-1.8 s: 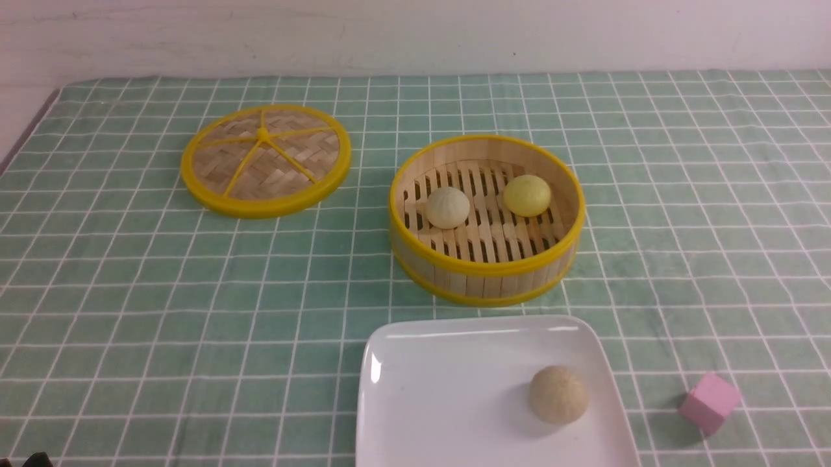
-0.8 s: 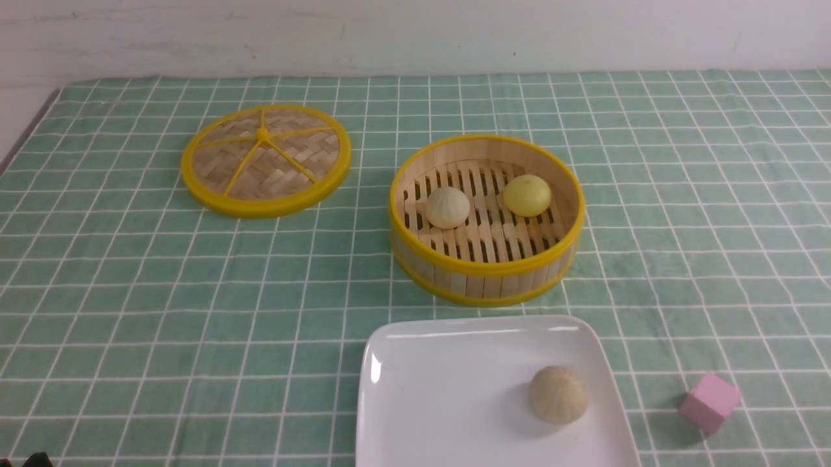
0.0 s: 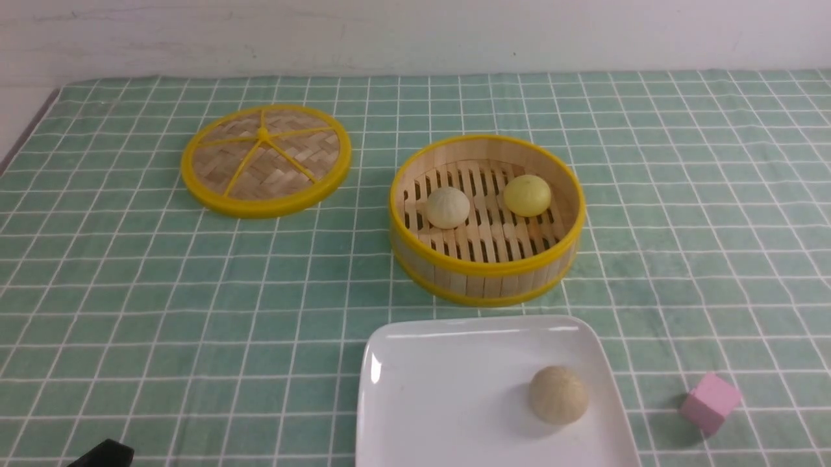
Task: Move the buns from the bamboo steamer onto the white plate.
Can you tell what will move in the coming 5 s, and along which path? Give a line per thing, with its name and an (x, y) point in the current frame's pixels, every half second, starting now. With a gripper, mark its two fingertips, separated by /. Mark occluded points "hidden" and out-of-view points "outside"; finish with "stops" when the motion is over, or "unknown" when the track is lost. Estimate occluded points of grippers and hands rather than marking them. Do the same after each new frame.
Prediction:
yellow bun: (527, 196) (527, 196) (527, 196) (527, 196) (528, 197) (530, 197) (533, 296) (536, 396) (505, 431) stops
robot's left gripper: outside/(118, 452) (61, 405)/(61, 404) outside outside outside outside outside outside outside outside (201, 356)/(211, 351)
robot's right gripper: outside outside (807, 440)/(810, 440) (566, 320)/(568, 320) (518, 194)/(541, 186) (523, 195)/(546, 184) (558, 170)/(561, 169) (533, 385)/(535, 383) (486, 427)/(511, 414) (602, 367)/(619, 351) outside

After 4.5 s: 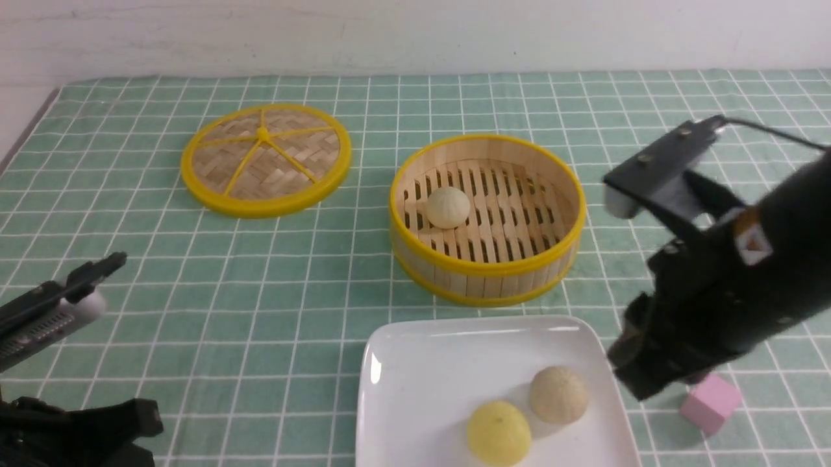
off-white bun: (447, 208) (447, 208) (447, 208) (447, 208) (438, 203) (365, 94) (399, 254) (436, 395) (431, 400) stops
robot's left gripper: outside (201, 356)/(211, 351) (377, 255)/(407, 249) (426, 191)/(461, 191) (446, 201)/(448, 201) (351, 37)/(355, 38) (394, 346)/(398, 347) (425, 369)/(451, 368) (417, 308)/(445, 312) (420, 303)/(420, 303) (419, 303)/(419, 303)
robot's right gripper: (602, 367)/(619, 351) outside outside outside outside outside outside outside outside outside outside

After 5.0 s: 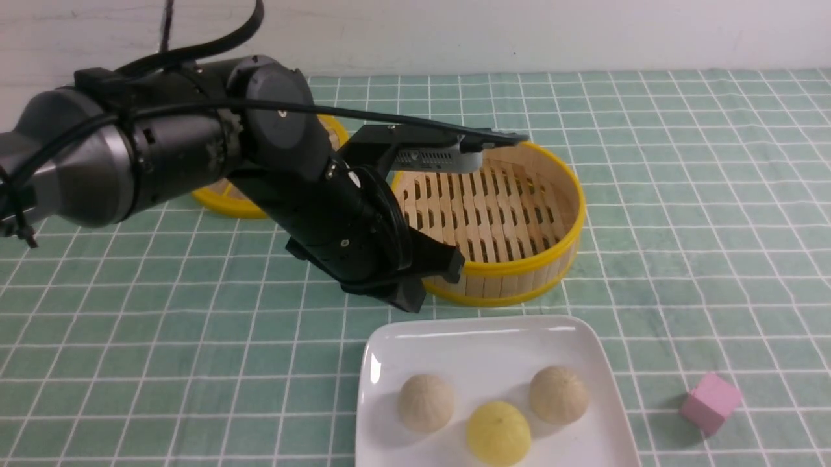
robot's left gripper: (419, 303)/(419, 303) (418, 304)/(419, 305) (397, 282)/(398, 282) (222, 228)/(223, 228) (76, 364)/(77, 365) (164, 357)/(166, 358) (163, 385)/(165, 386) (81, 429)/(86, 429) outside stops

